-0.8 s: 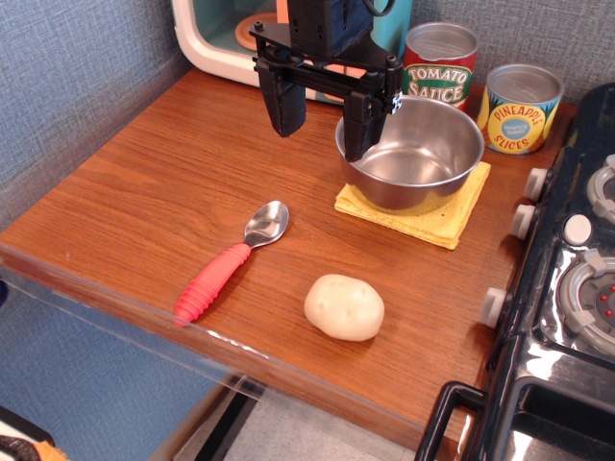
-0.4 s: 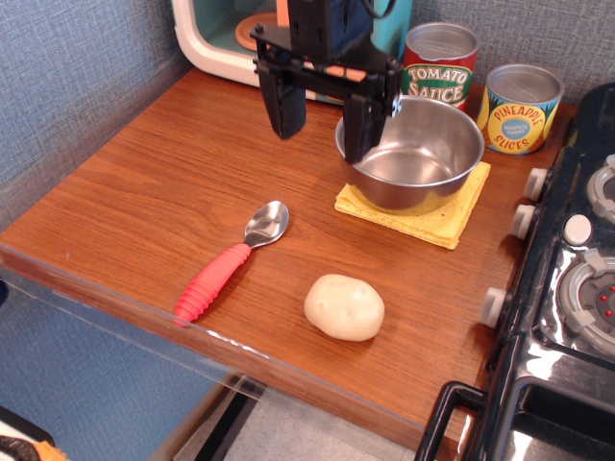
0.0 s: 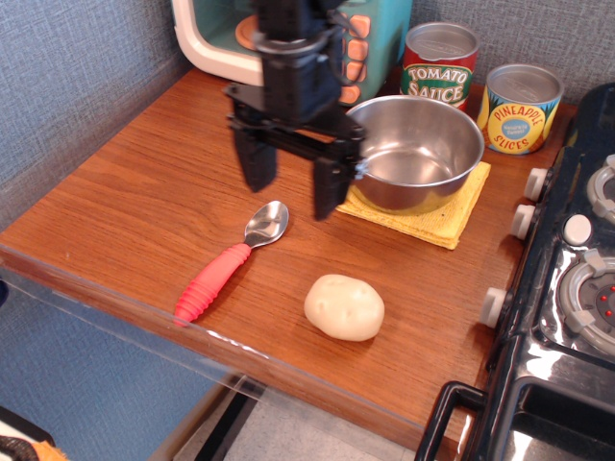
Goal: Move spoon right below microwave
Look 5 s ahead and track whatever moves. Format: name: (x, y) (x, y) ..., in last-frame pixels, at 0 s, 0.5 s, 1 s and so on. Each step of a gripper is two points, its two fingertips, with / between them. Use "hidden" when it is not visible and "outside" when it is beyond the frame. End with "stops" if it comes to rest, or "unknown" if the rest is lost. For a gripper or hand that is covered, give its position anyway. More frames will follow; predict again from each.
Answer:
red-handled spoon: (232, 262) (232, 262) (232, 262) (224, 237) (211, 195) (199, 153) (179, 140) (173, 126) (178, 116) (183, 123) (184, 125)
black robot gripper: (258, 189)/(323, 217) (229, 224)/(288, 254) (201, 259)/(252, 291) (186, 248)/(230, 275) (181, 206)/(217, 225) (176, 164)/(204, 175) (160, 150)/(184, 159) (155, 135)/(176, 144) (160, 122)/(187, 136) (151, 99)/(195, 115) (145, 99)/(202, 117)

